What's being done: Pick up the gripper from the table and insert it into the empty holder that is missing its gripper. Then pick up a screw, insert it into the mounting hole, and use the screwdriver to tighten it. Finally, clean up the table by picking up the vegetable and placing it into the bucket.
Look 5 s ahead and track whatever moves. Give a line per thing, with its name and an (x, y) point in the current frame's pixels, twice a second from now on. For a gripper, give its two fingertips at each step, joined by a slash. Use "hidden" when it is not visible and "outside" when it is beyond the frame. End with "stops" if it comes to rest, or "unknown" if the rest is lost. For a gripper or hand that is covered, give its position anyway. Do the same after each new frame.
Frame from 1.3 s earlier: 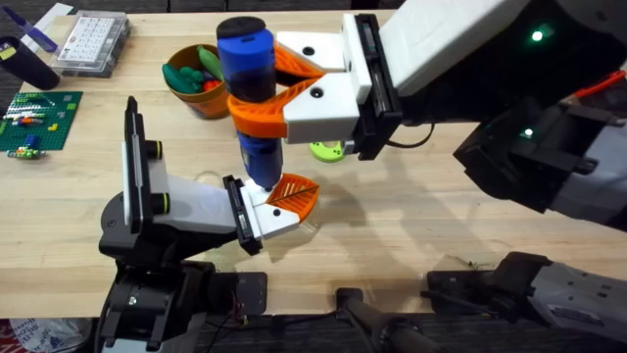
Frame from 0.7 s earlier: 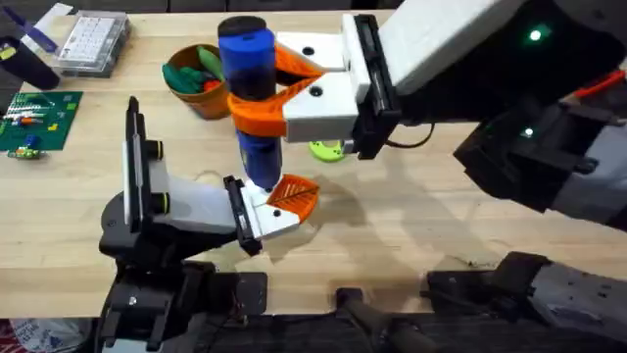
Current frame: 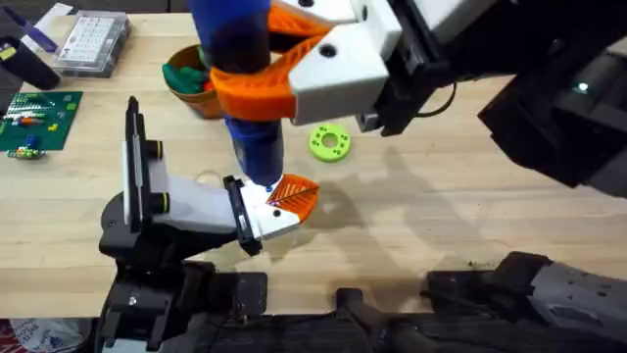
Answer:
blue electric screwdriver: (245, 86) (241, 90) (237, 94) (234, 98) (236, 101) (238, 104) (235, 98) (237, 56) (253, 10) (257, 18) (265, 31)
robot's right gripper: (202, 60)/(202, 58) (207, 88)/(207, 86) (198, 86)/(197, 84) (197, 84)/(197, 82) (200, 89)/(200, 87) (202, 90)/(202, 89) (203, 91)/(203, 89) (169, 8)/(169, 7) outside outside outside

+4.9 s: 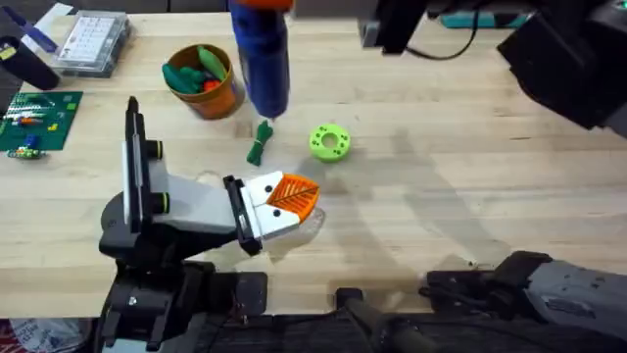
blue electric screwdriver: (260, 24) (318, 26) hidden hidden hidden hidden hidden hidden hidden hidden (366, 74)
robot's right gripper: outside outside (329, 33)/(329, 32) (342, 59)/(342, 59) (342, 83)/(343, 68) (341, 91)/(348, 49) stops

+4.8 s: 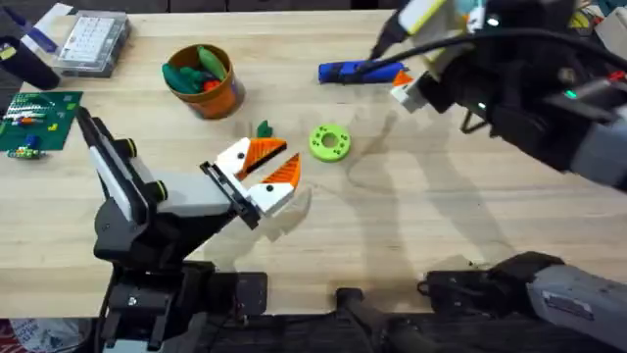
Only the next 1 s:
blue electric screwdriver: (364, 73) (370, 76) (375, 79)

